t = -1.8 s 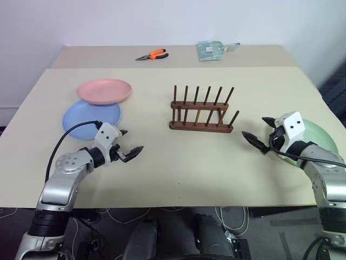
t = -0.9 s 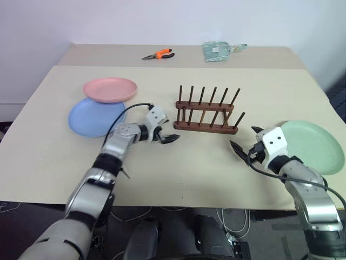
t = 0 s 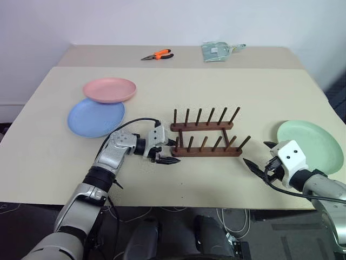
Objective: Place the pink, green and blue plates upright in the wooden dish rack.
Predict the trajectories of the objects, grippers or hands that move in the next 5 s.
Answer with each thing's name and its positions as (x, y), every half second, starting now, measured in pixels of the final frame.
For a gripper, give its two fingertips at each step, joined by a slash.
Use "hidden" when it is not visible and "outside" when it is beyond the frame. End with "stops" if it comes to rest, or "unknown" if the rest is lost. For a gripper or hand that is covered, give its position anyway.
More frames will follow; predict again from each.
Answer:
wooden dish rack: (207, 136) (206, 130) (205, 123) (203, 116) stops
pink plate: (109, 90) (109, 90) (108, 90) (106, 90) (108, 90) (131, 85) (153, 90) (152, 93) (152, 94) (154, 90) (156, 61)
blue plate: (96, 116) (96, 116) (95, 117) (93, 117) (95, 117) (94, 116) (93, 115) (95, 115) (94, 116) (92, 116) (88, 116)
left gripper: (181, 161)/(178, 144) (184, 153)/(181, 144) (175, 137)/(167, 132) (128, 83)/(105, 82) (102, 89)/(96, 92) (122, 76)/(119, 78) (157, 56)/(154, 55) (138, 89)/(134, 92) (137, 97)/(133, 100) (139, 97)/(136, 99) (135, 73)/(132, 74)
right gripper: (243, 158)/(263, 142) (233, 151)/(245, 143) (221, 149)/(230, 141) (203, 152)/(219, 135) (193, 153)/(209, 136) (191, 135)/(208, 112) (187, 114)/(202, 85) (183, 119)/(195, 93) (186, 122)/(199, 97) (190, 123)/(203, 98) (188, 114)/(201, 86)

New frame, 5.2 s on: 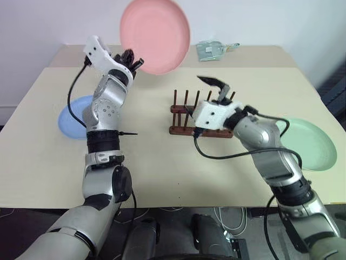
pink plate: (155, 36) (202, 49) (233, 39) (244, 67) (241, 93) (238, 101) stops
green plate: (304, 144) (304, 144) (304, 144) (304, 144) (304, 144) (307, 145) (313, 143) (316, 49) (252, 63) (212, 81) (209, 98)
left gripper: (131, 49)/(128, 50) (171, 54)/(168, 55) (141, 30)/(119, 38) (192, 117)/(180, 99) (204, 140)/(195, 119) (207, 148)/(197, 128) (209, 151)/(202, 131) (195, 141)/(186, 124) (183, 137)/(173, 120) (170, 130)/(158, 115) (135, 114)/(119, 106)
right gripper: (184, 106)/(197, 76) (190, 84)/(191, 77) (220, 72)/(224, 69) (238, 76)/(243, 75) (246, 96)/(255, 94) (287, 122)/(314, 116) (289, 151)/(291, 144) (306, 49)/(319, 50) (248, 55)/(256, 55) (214, 61)/(223, 59) (206, 62)/(229, 51)

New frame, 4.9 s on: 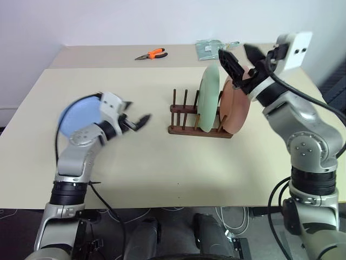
blue plate: (89, 118) (91, 116) (101, 108) (139, 74) (144, 62) (178, 66) (184, 70) (185, 71) (189, 79) (181, 93) (184, 97)
left gripper: (151, 114)/(132, 102) (70, 115)/(67, 119) (77, 114)/(74, 116) (108, 67)/(104, 69) (41, 11)/(22, 26) (126, 106)/(111, 98) (161, 145)/(149, 131) (162, 147)/(150, 132) (163, 147)/(151, 132) (163, 147)/(151, 132) (144, 140)/(131, 128)
right gripper: (219, 49)/(244, 44) (155, 114)/(170, 81) (152, 127)/(164, 96) (149, 105)/(149, 96) (139, 91)/(144, 87) (172, 70)/(178, 69) (181, 61)/(186, 61) (183, 55)/(189, 55) (186, 63)/(192, 62) (174, 43)/(196, 44) (249, 86)/(276, 75)

